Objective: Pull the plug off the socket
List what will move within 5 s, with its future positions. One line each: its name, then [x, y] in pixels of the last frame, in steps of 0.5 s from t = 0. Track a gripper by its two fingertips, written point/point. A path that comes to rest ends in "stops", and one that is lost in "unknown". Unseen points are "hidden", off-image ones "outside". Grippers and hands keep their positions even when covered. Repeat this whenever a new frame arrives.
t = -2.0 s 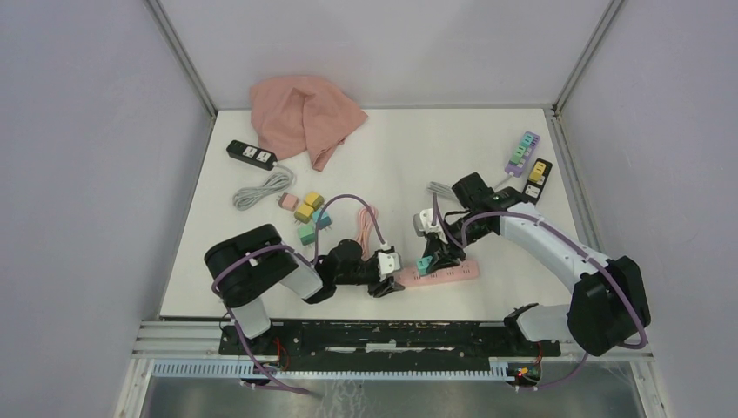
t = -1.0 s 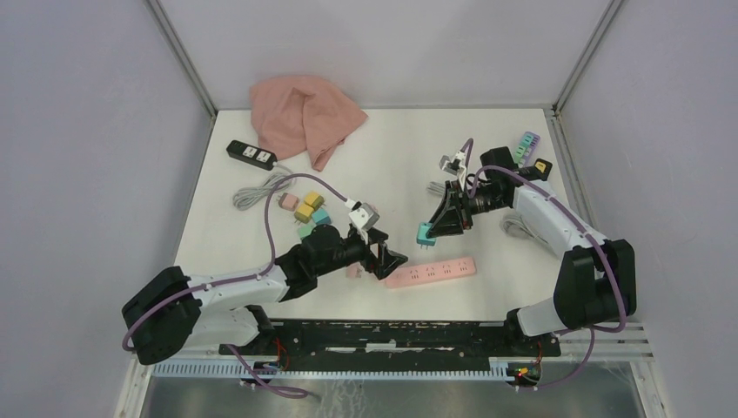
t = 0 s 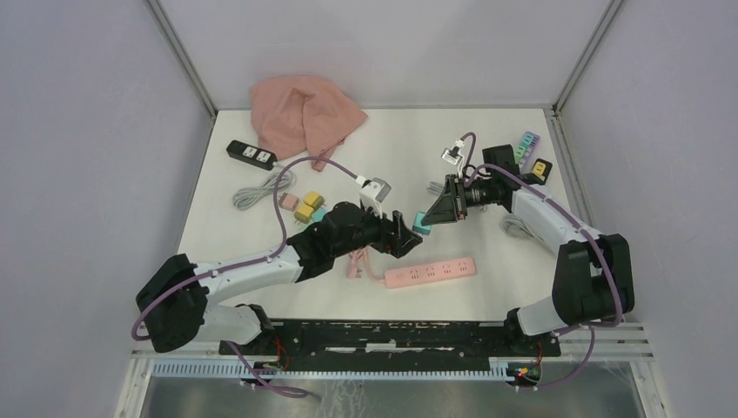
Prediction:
robot's left gripper: [399, 227]/[421, 237] [407, 221]/[430, 227] [414, 222]/[429, 225] [414, 222]/[430, 226] [408, 227]/[423, 232] [358, 227]/[373, 230] [319, 224]/[333, 221] [309, 223]/[323, 218] [307, 224]/[320, 218] [297, 227]/[325, 214] [315, 219]/[342, 210]

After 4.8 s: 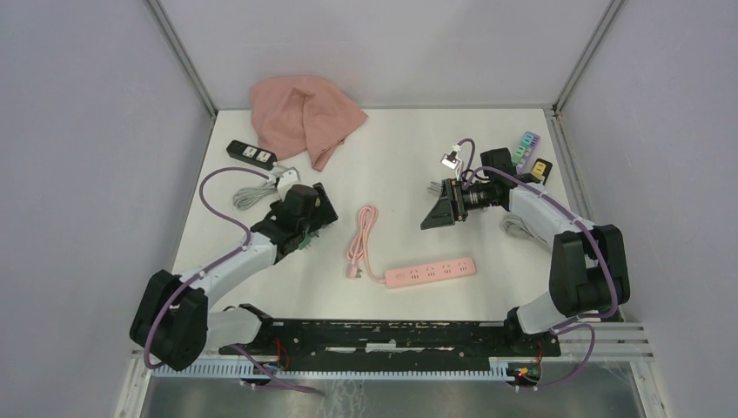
pink power strip: [430, 272] [430, 272] [430, 272] [430, 272] [429, 272] [427, 269] [425, 267] [405, 245] [368, 197] [361, 175] [361, 172]
yellow plug: hidden hidden [312, 200] [312, 200] [312, 200] [312, 200] [312, 200] [312, 198] [308, 191] [303, 181] hidden
teal plug: hidden hidden [322, 218] [322, 218] [322, 218] [322, 218] [322, 218] [321, 214] [316, 202] hidden hidden
robot's left gripper: [303, 221]/[330, 209] [347, 223]/[367, 223] [388, 245]/[402, 260] [395, 252]/[410, 279] [396, 255]/[410, 284] [407, 261]/[418, 290] [408, 267]/[413, 282] [379, 249]/[388, 261] [350, 207]/[364, 210] [350, 185]/[364, 185] [344, 172]/[372, 170]
robot's right gripper: [421, 225]/[427, 222] [422, 227]/[428, 222] [423, 227]/[429, 223] [424, 227]/[430, 222] [424, 226]/[431, 221] [425, 226]/[431, 220] [425, 226]/[432, 220] [426, 225]/[433, 218] [427, 224]/[434, 218] [427, 223]/[434, 217] [440, 217]/[451, 205]

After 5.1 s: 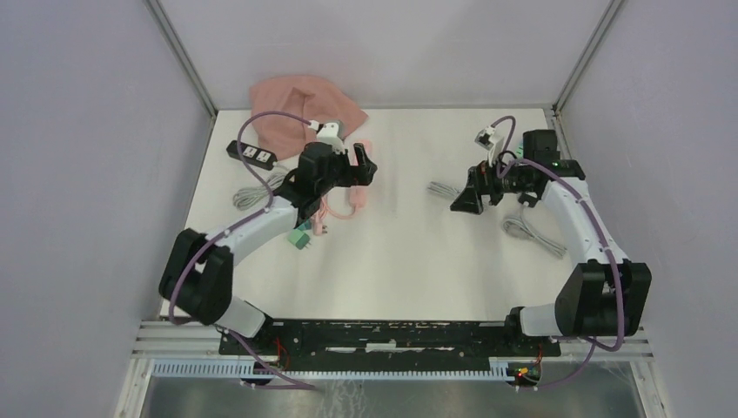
purple power strip: [522, 154] hidden [522, 154] [522, 154] [492, 178] [451, 210] [449, 211] [446, 212] [448, 212] [448, 216] [444, 231]
coiled grey cord: [457, 196] [457, 196] [457, 196] [457, 197] [424, 226] [377, 273] [375, 275] [375, 275] [375, 275] [370, 278] [357, 288]
teal plug: [522, 149] hidden [522, 149] [522, 150] hidden hidden hidden [445, 207] [448, 205] [450, 204] hidden
robot's left gripper: [347, 166]/[375, 166] [342, 170]/[367, 185] [330, 185]/[354, 207] [326, 185]/[352, 207] [323, 183]/[349, 205] [309, 181]/[339, 201] [338, 185]/[361, 207] [397, 217]/[418, 231] [417, 217]/[445, 228] [427, 222]/[451, 233] [432, 225]/[445, 235]
robot's right gripper: [451, 207]/[466, 193] [464, 180]/[484, 167] [452, 209]/[463, 188] [459, 205]/[465, 193] [435, 219]/[435, 217] [377, 270]/[379, 254] [416, 242]/[411, 220] [448, 211]/[453, 192] [462, 191]/[472, 178] stops

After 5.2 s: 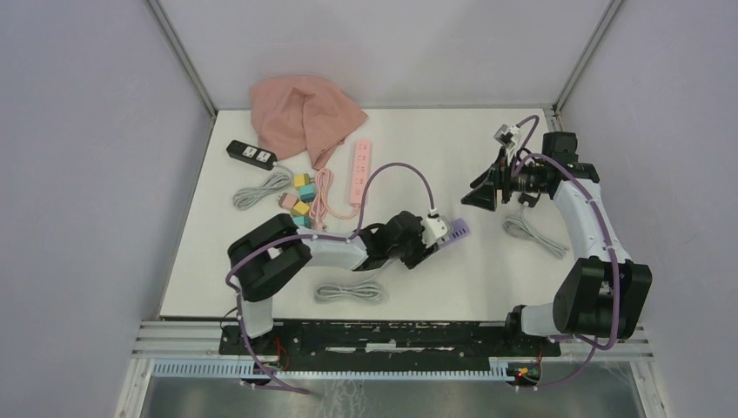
purple power strip: [442, 238] [436, 256] stops
coiled grey cord: [351, 292] [336, 294] stops
robot's left gripper: [418, 241]/[426, 256] [410, 249]/[414, 274] [396, 230]/[407, 260] [394, 220]/[407, 248] [399, 224]/[410, 250] [400, 227]/[411, 251] [400, 232]/[411, 259] [404, 238]/[414, 264] [413, 239]/[421, 263] [418, 245]/[423, 257] [421, 249]/[423, 257]
robot's right gripper: [462, 199]/[471, 184] [460, 253]/[454, 221] [456, 261]/[447, 231] [450, 261]/[442, 233] [447, 262]/[439, 234] [444, 264]/[436, 236] [442, 263]/[434, 237] [439, 257]/[434, 242] stops

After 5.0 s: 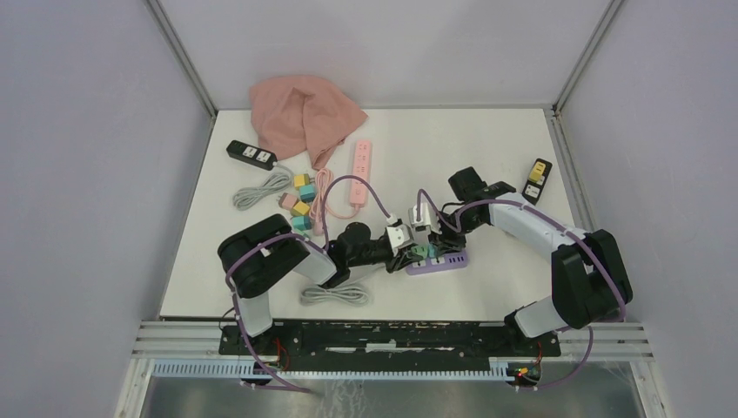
teal plug: [436, 251] [437, 251] [436, 249] [436, 249] [441, 246] [452, 239] [446, 234] [440, 228] [434, 221] [431, 215] hidden
robot's left gripper: [421, 249]/[423, 257] [421, 249]/[423, 257] [420, 248]/[422, 256] [419, 248]/[421, 256] [418, 247]/[420, 256] [415, 245]/[417, 253] [406, 232]/[416, 253] [386, 210]/[403, 228] [383, 205]/[400, 214] [387, 203]/[413, 217] [396, 204]/[425, 217]
robot's right gripper: [434, 254]/[432, 245] [437, 256]/[434, 247] [437, 251]/[435, 242] [432, 252]/[431, 243] [441, 253]/[439, 244] [453, 244]/[451, 235] [448, 237]/[448, 229] [440, 228]/[441, 222] [435, 218]/[436, 214] [432, 212]/[433, 209] [429, 208]/[431, 206]

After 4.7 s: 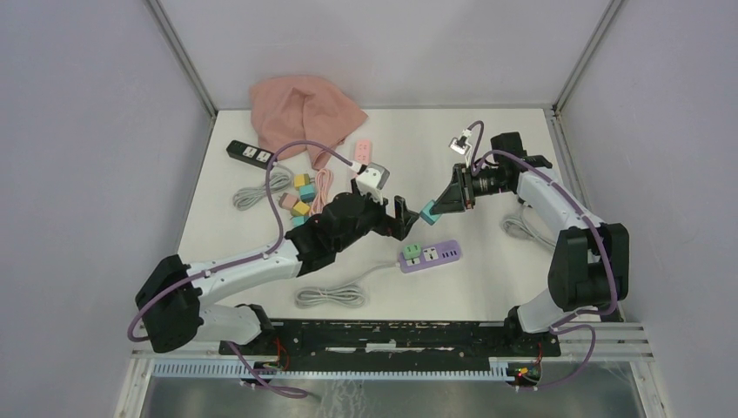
teal plug: [430, 212] hidden hidden hidden hidden hidden [364, 206] hidden hidden hidden hidden
robot's left gripper: [389, 201]/[417, 214] [405, 205]/[434, 219] [417, 208]/[439, 218] [420, 212]/[435, 221] [412, 215]/[427, 223] [394, 214]/[409, 222] [354, 211]/[369, 212] [326, 214]/[340, 212] [314, 214]/[328, 209] [299, 207]/[313, 200] [290, 212]/[306, 204]

